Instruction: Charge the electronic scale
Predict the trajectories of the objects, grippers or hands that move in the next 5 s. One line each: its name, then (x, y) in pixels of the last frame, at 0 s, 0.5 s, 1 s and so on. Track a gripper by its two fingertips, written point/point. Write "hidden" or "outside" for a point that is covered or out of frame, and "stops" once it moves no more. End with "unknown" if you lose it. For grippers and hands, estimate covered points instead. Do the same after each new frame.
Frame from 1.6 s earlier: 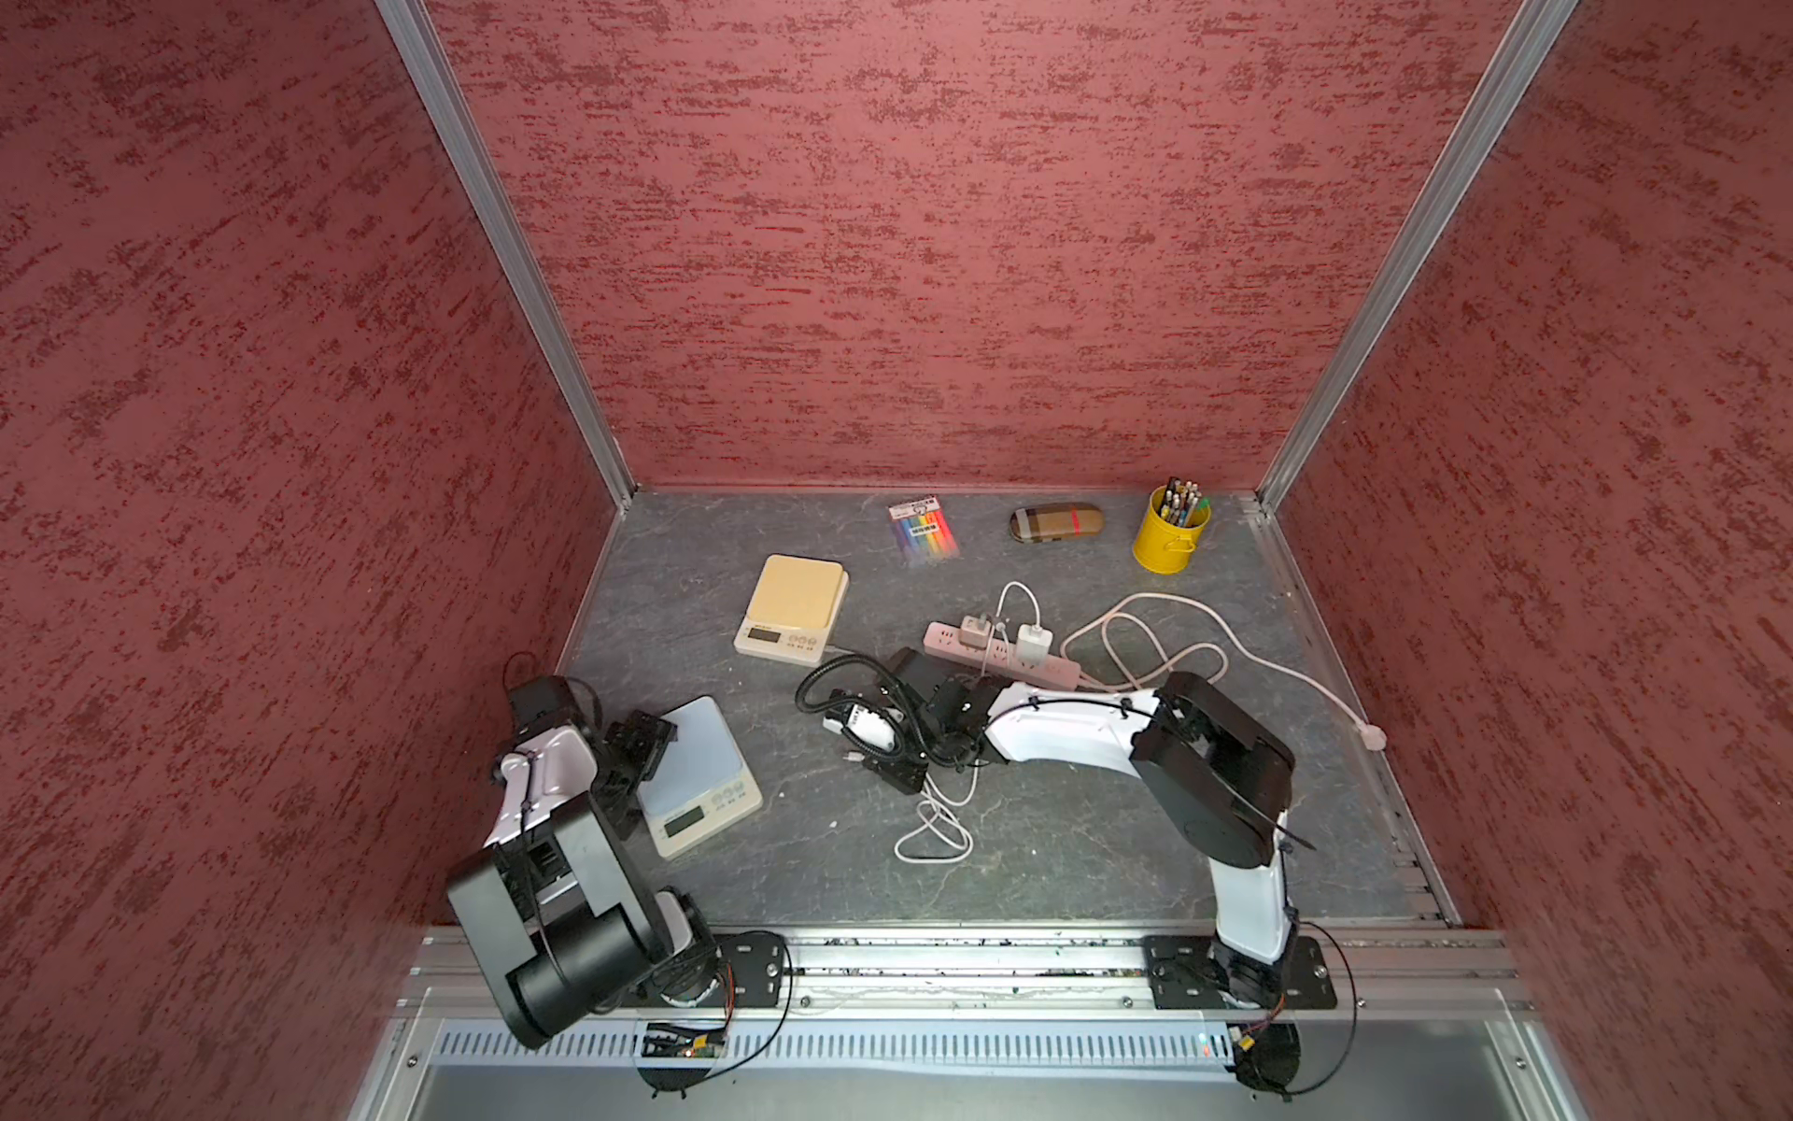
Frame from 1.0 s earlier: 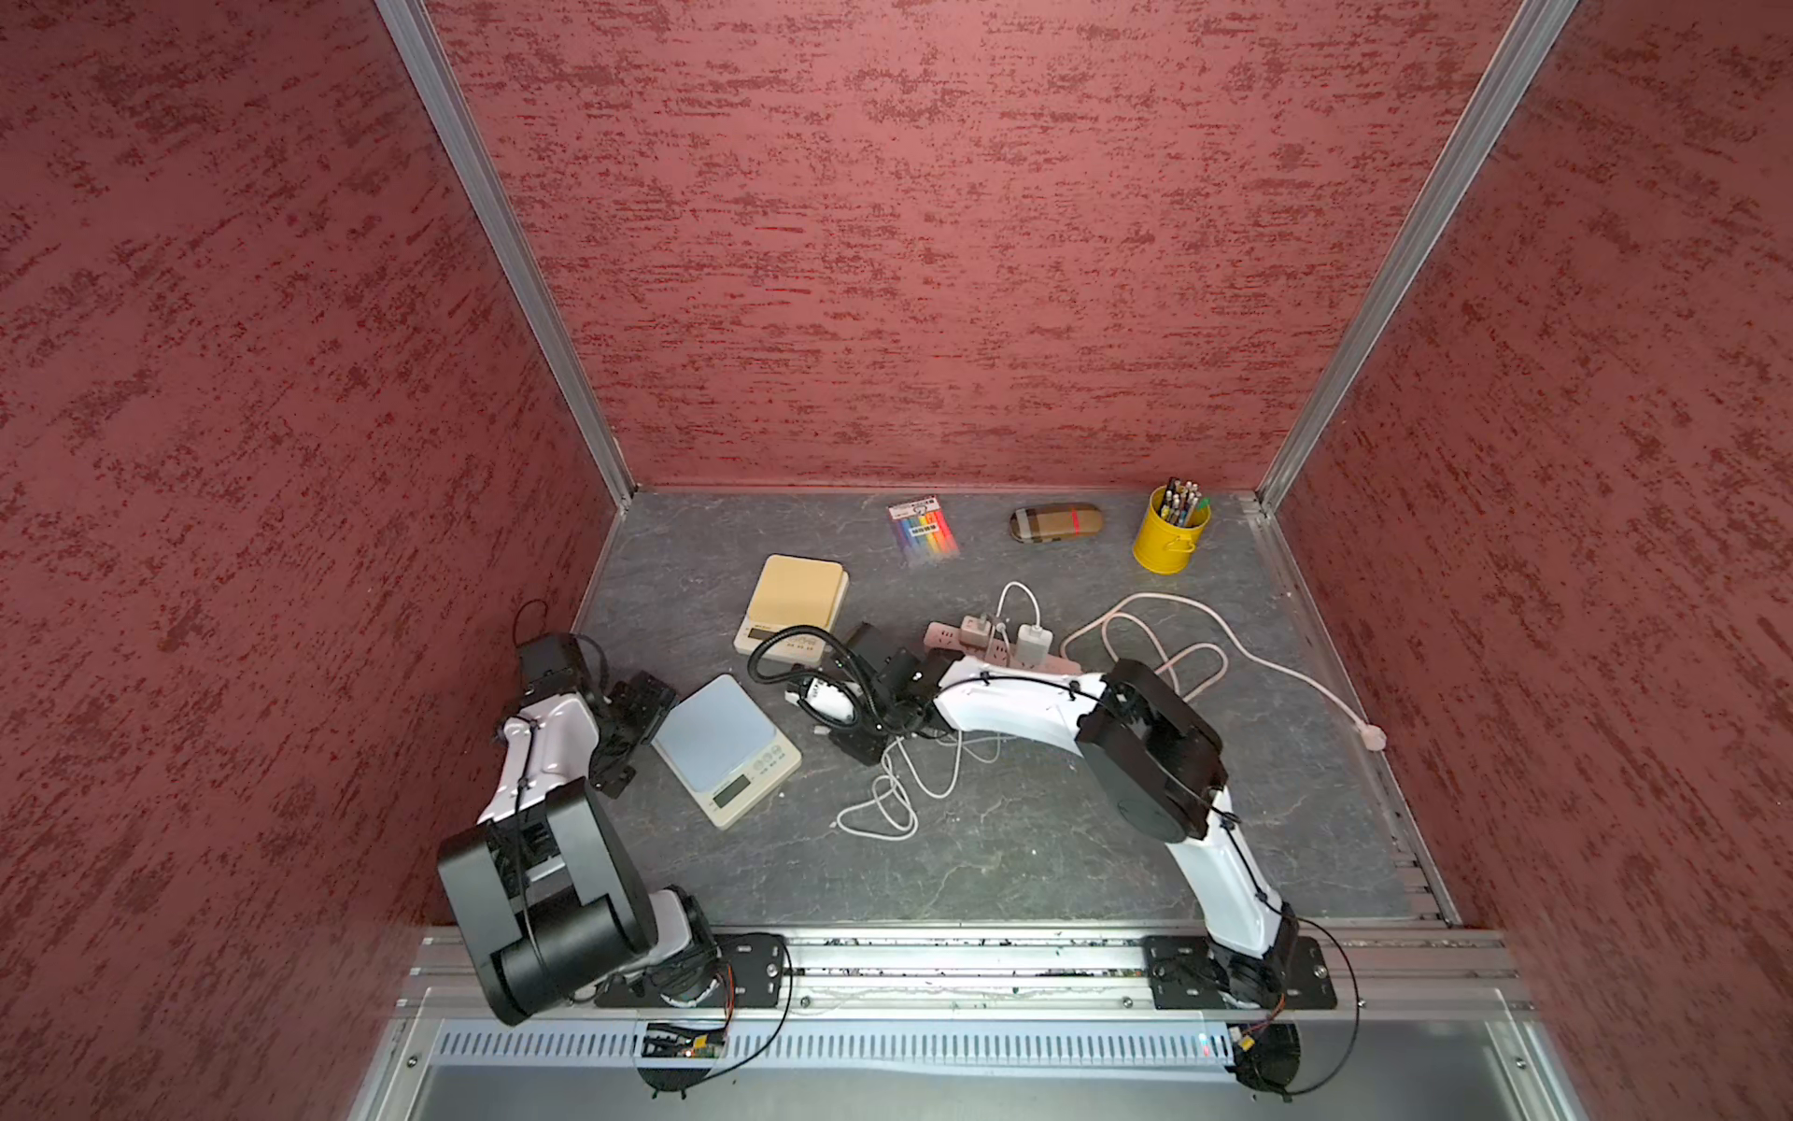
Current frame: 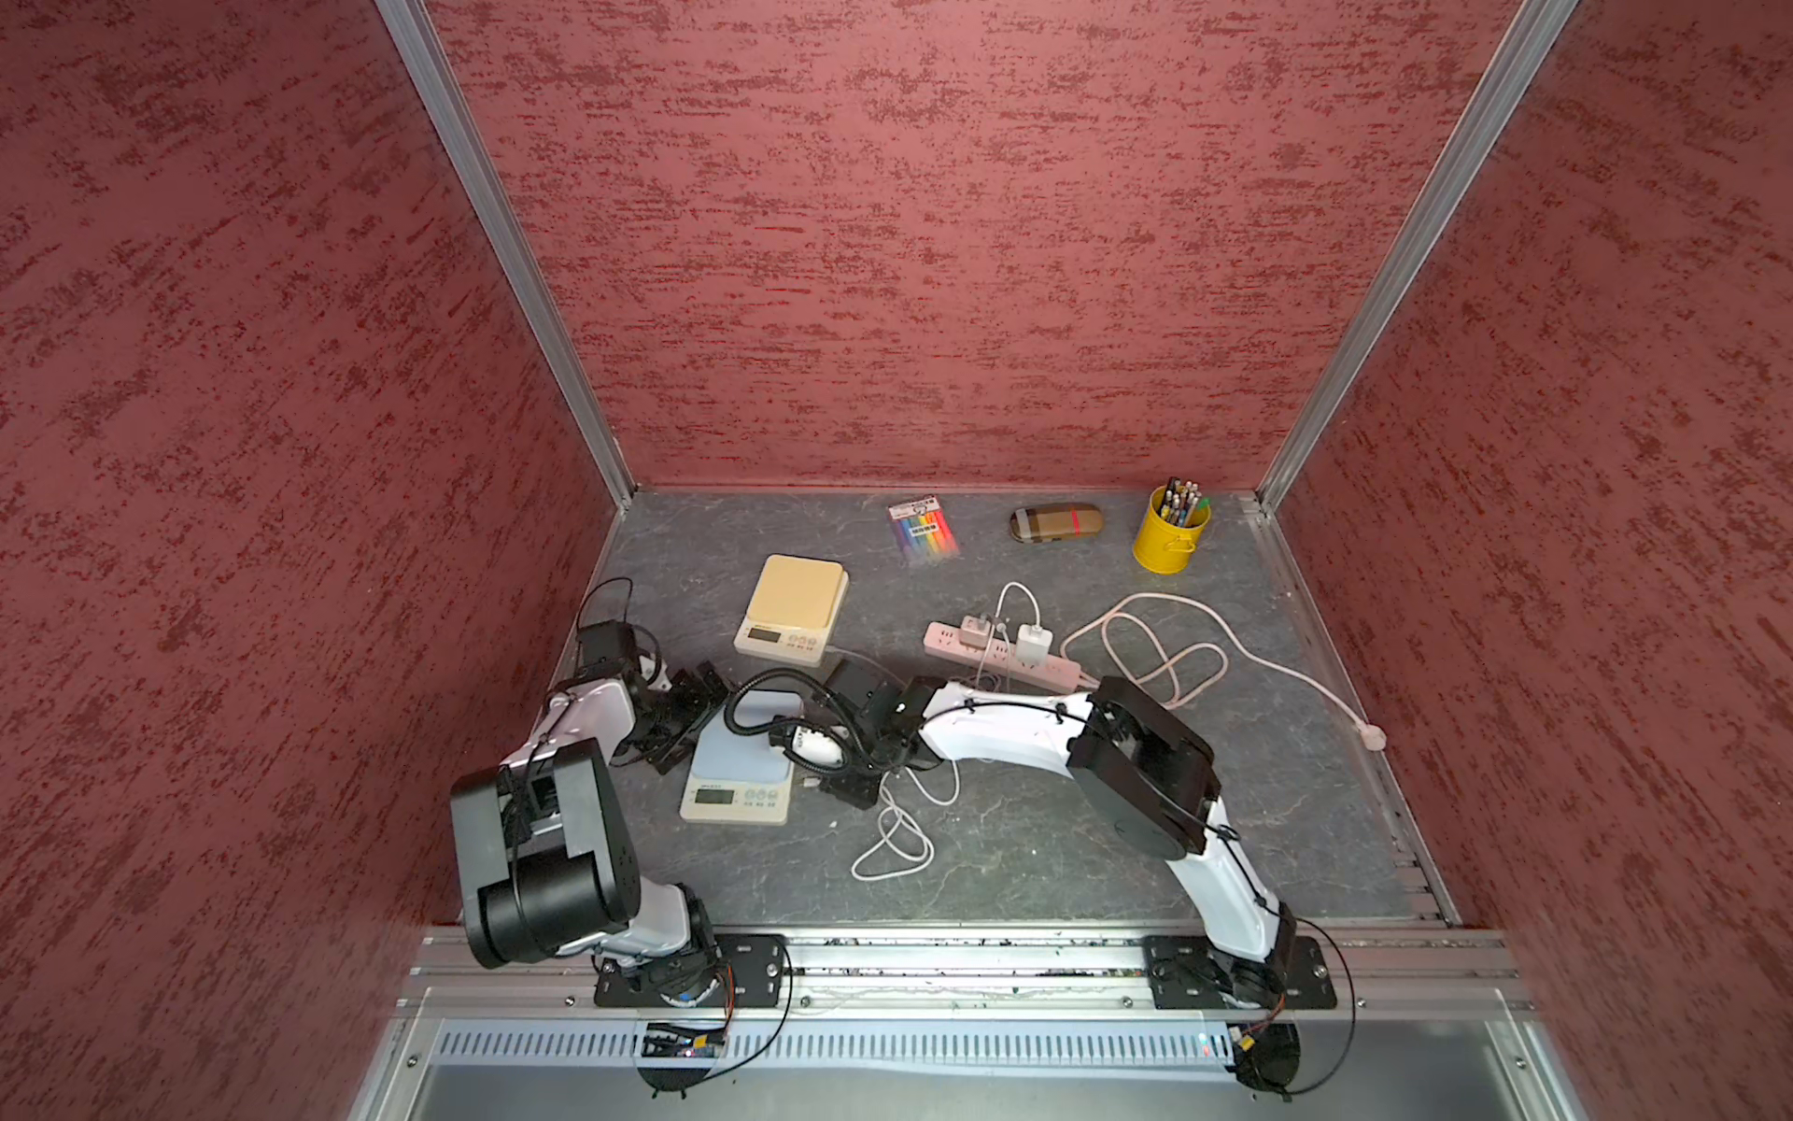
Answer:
white scale with blue-grey platform: (742, 757) (761, 753) (770, 751) (773, 748) (780, 749) stops
robot's left gripper: (695, 743)/(739, 694) (704, 777)/(748, 721) (710, 768)/(759, 718) (725, 774)/(766, 730) (730, 772)/(762, 732) (738, 774)/(765, 735) (737, 779)/(763, 738) (736, 780)/(764, 737) (732, 809)/(767, 761) stops
robot's right gripper: (827, 786)/(827, 784) (847, 800)/(847, 799) (848, 795)/(848, 794) (851, 792)/(851, 791) (855, 794)/(855, 792) (861, 799)/(861, 798) (862, 802)/(862, 800) stops

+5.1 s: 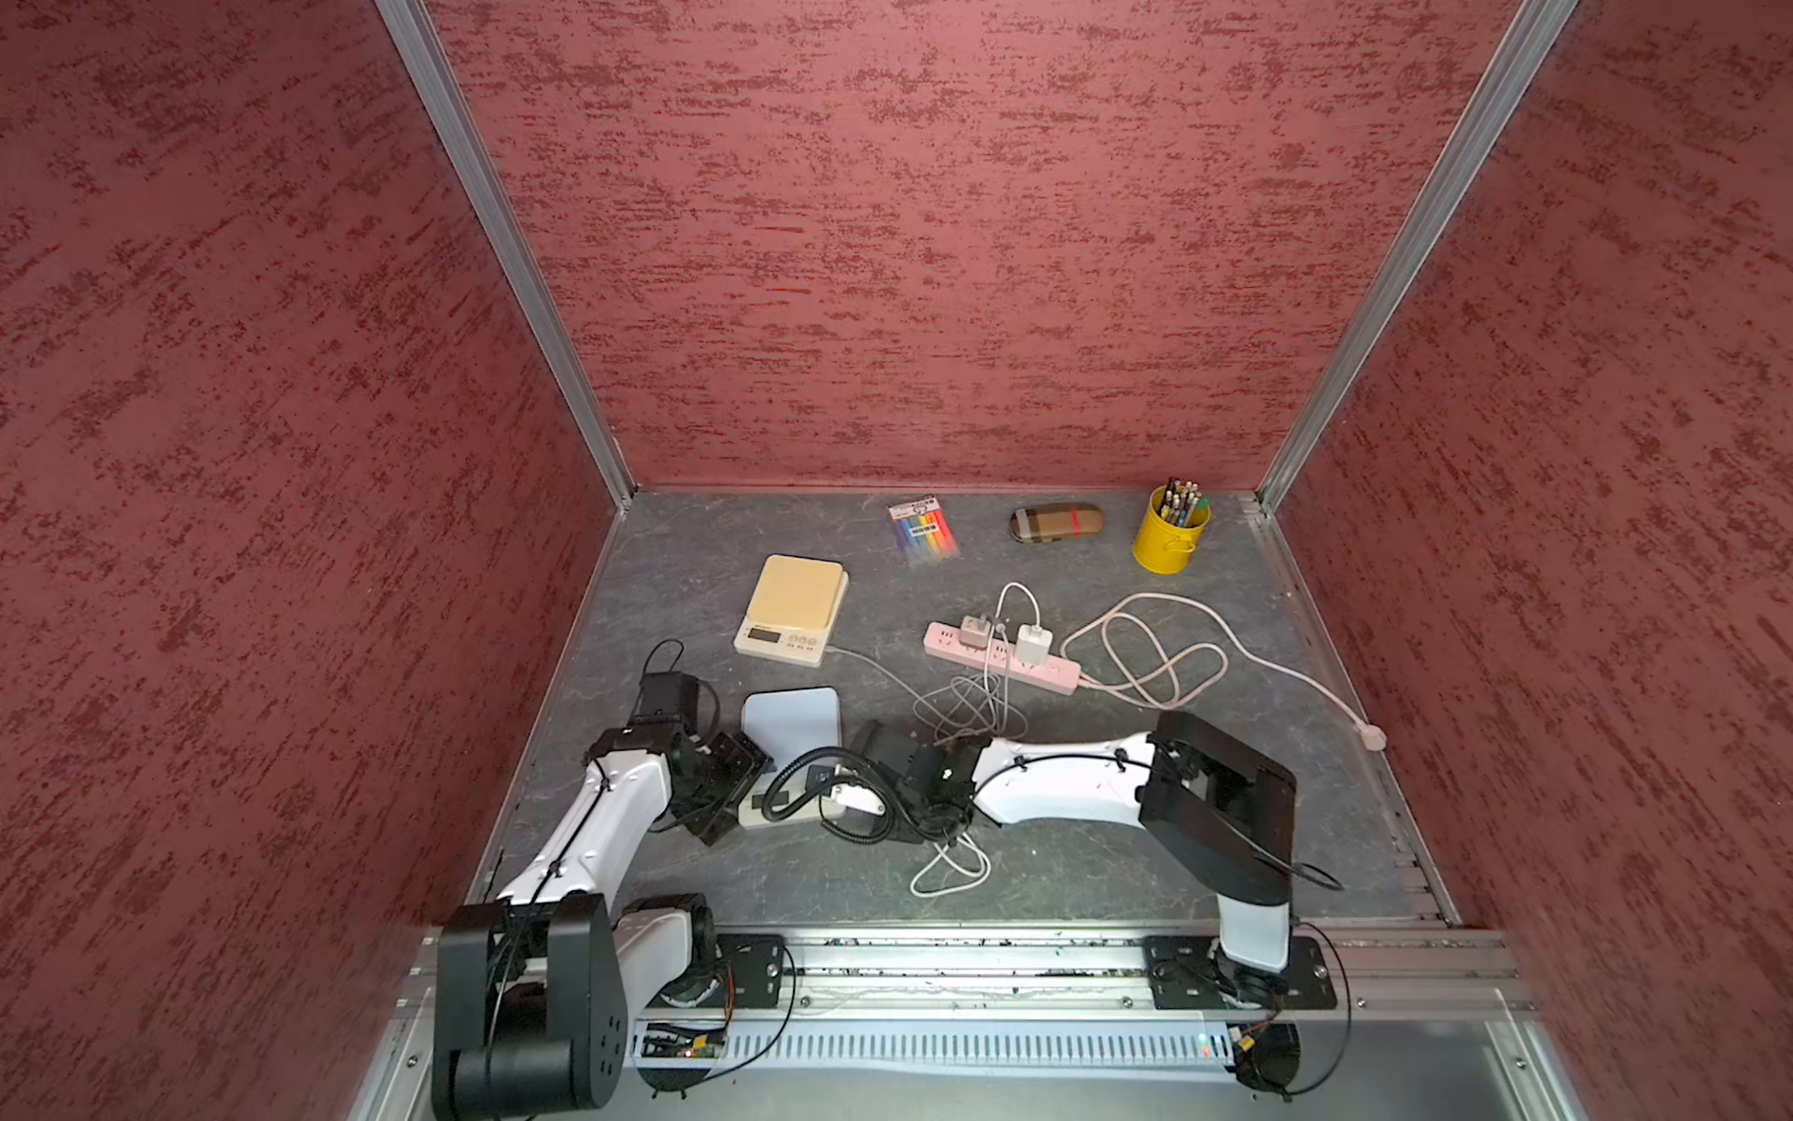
robot's left gripper: (736, 820)/(772, 772) (738, 816)/(772, 770) (739, 814)/(772, 769) (739, 813)/(772, 769) (739, 812)/(773, 767) (740, 810)/(773, 766) (739, 797)/(775, 757) (741, 786)/(775, 750) stops

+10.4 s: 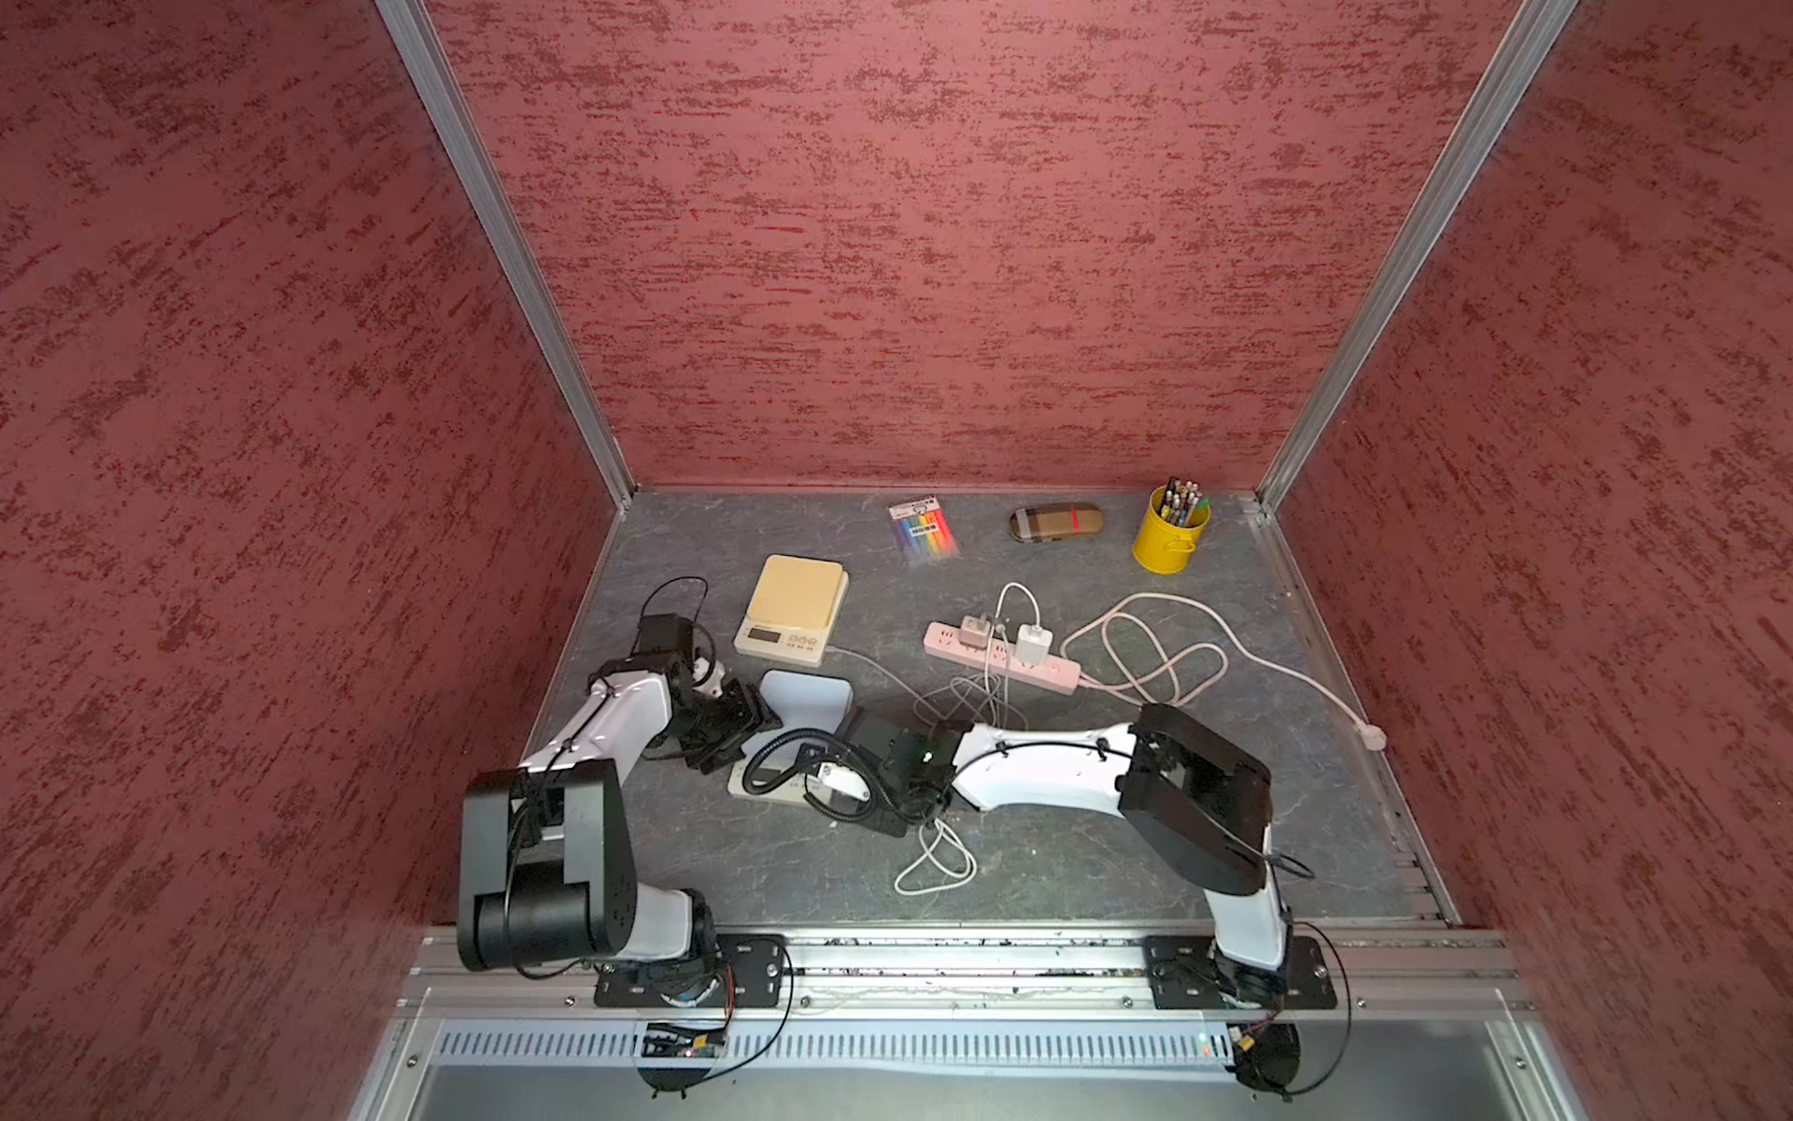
robot's left gripper: (745, 753)/(780, 726) (745, 754)/(781, 726) (746, 753)/(781, 726) (746, 753)/(781, 726) (746, 754)/(781, 726) (746, 754)/(781, 726) (746, 754)/(782, 726) (752, 751)/(787, 725) (757, 743)/(789, 719) (749, 744)/(784, 713) (711, 679)/(754, 646)
robot's right gripper: (863, 796)/(864, 795) (860, 795)/(860, 793) (859, 794)/(860, 793) (859, 794)/(859, 793) (859, 794)/(859, 792) (858, 794)/(859, 792) (857, 792)/(857, 790) (854, 796)/(855, 795) (853, 789)/(854, 787) (849, 790)/(859, 772) (853, 754)/(875, 720)

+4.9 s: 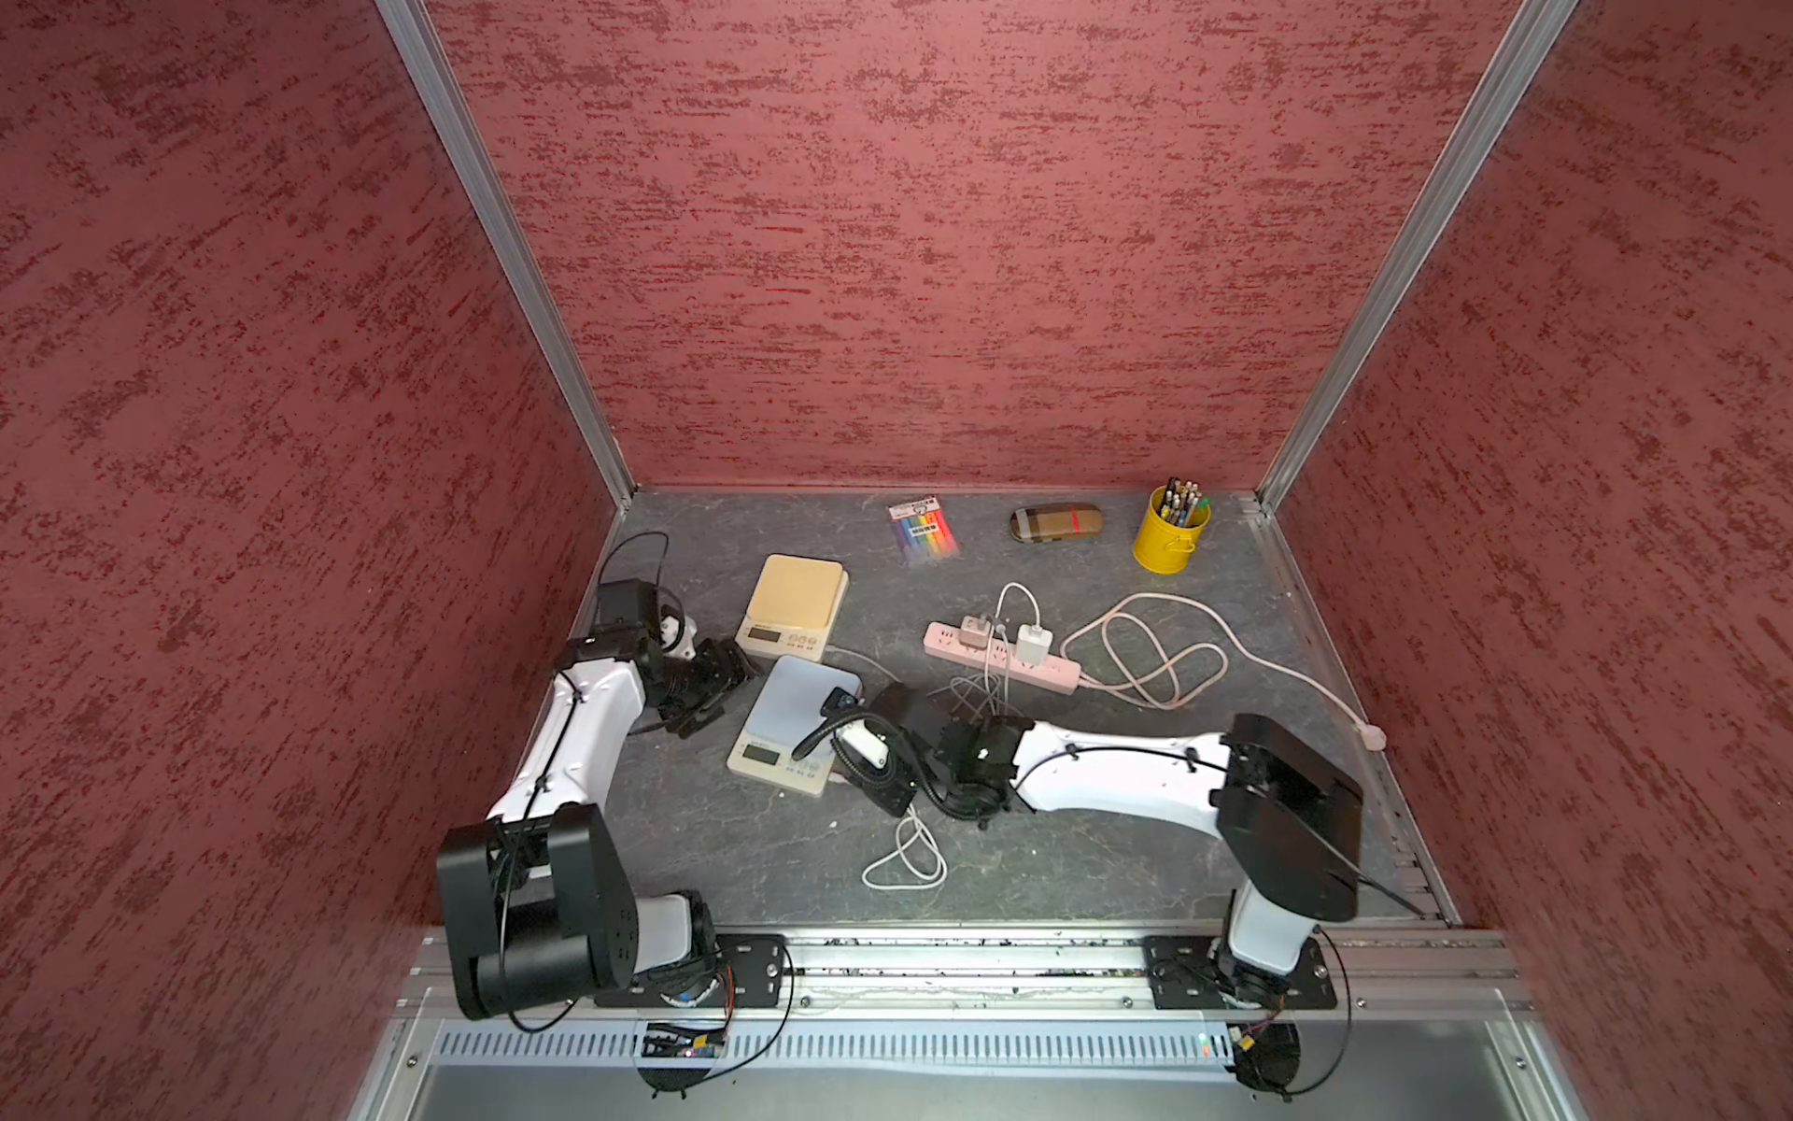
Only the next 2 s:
robot's left gripper: (723, 708)/(762, 674) (711, 576)/(782, 567) (701, 671)/(770, 666) (711, 627)/(778, 628) (704, 622)/(769, 620)
robot's right gripper: (850, 774)/(868, 744) (977, 575)/(1054, 534) (1195, 619)/(1272, 634) stops

